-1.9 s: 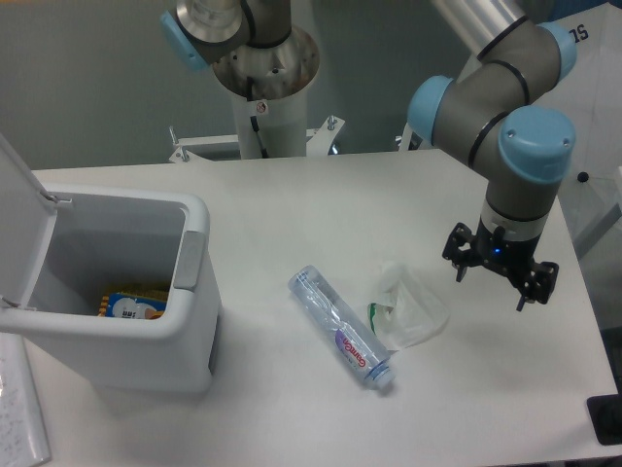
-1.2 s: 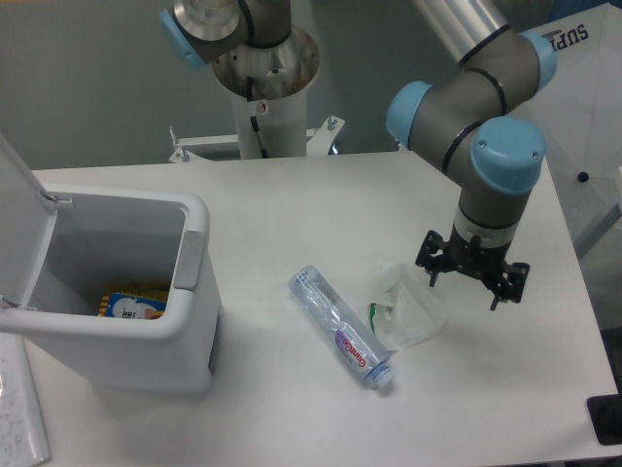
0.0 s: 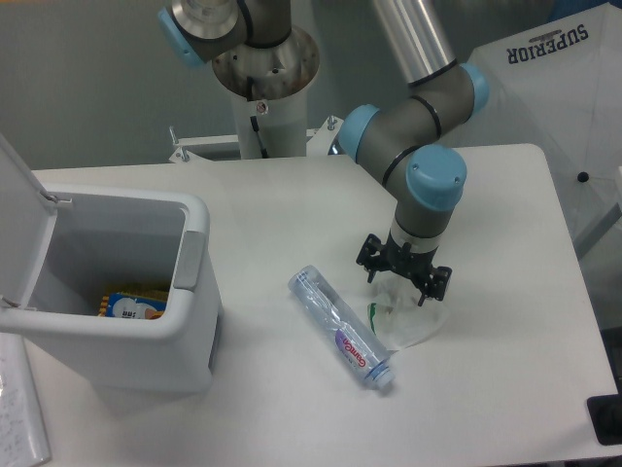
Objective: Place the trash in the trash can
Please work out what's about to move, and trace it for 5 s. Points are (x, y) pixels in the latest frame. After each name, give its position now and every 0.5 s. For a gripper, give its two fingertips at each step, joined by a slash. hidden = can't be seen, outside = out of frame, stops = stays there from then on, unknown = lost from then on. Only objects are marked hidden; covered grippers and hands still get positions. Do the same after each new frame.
crumpled white plastic wrapper: (409, 308) (408, 311) (411, 318) (413, 324) (422, 328) (391, 326) (349, 322) (288, 307) (160, 252) (100, 225) hidden
gripper: (419, 300)/(372, 279) (423, 312)/(375, 293) (423, 320)/(387, 308) (408, 317)/(408, 317) (418, 317)/(418, 317) (452, 326)/(452, 326) (423, 325)/(423, 325) (294, 297)/(294, 297) (159, 234)/(159, 234) (107, 216)/(93, 206) (140, 236)/(74, 190)

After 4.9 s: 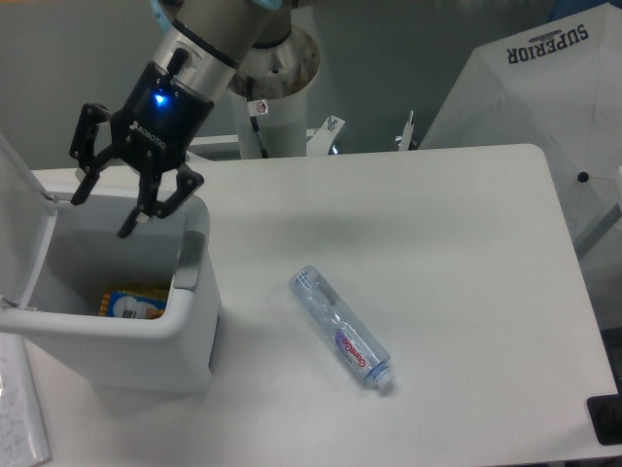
gripper: (139, 235)/(74, 189) (241, 266)/(169, 231) (422, 304)/(350, 283) (510, 332)/(440, 318) (516, 309)/(458, 285) (513, 309)/(456, 285) (511, 310)/(455, 285) (501, 316)/(446, 291) (455, 331)/(398, 319) (412, 363)/(355, 363) (411, 369)/(357, 378)

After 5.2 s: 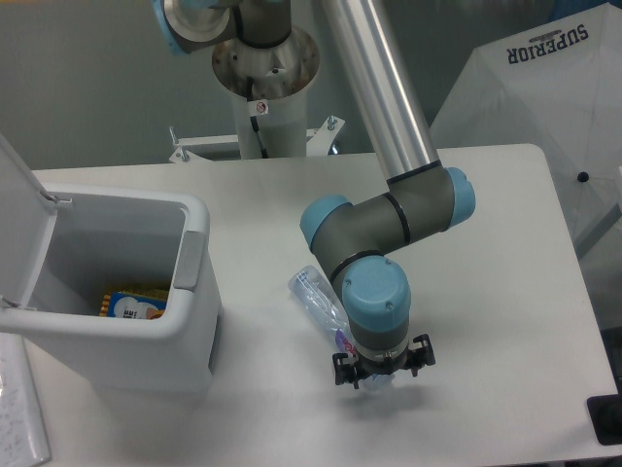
clear plastic water bottle: (341, 327) hidden hidden hidden (351, 327) (330, 339) (275, 310) (167, 276) (90, 258) (72, 259) (130, 254)
gripper: (414, 373)/(360, 385) (415, 370)/(365, 388) (398, 375)/(372, 385) (384, 383)/(381, 385) (382, 401)/(378, 403) (353, 428)/(348, 428) (285, 365)/(278, 363) (127, 309)/(119, 305) (16, 300)/(8, 295) (25, 306)/(14, 299) (62, 306)/outside

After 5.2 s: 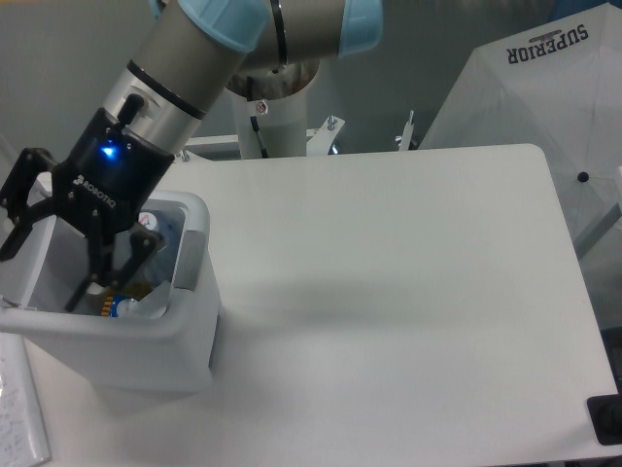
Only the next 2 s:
gripper: (80, 302)/(4, 246) (221, 308)/(140, 265) (448, 312)/(373, 293) (520, 309)/(451, 298) (539, 307)/(473, 295)

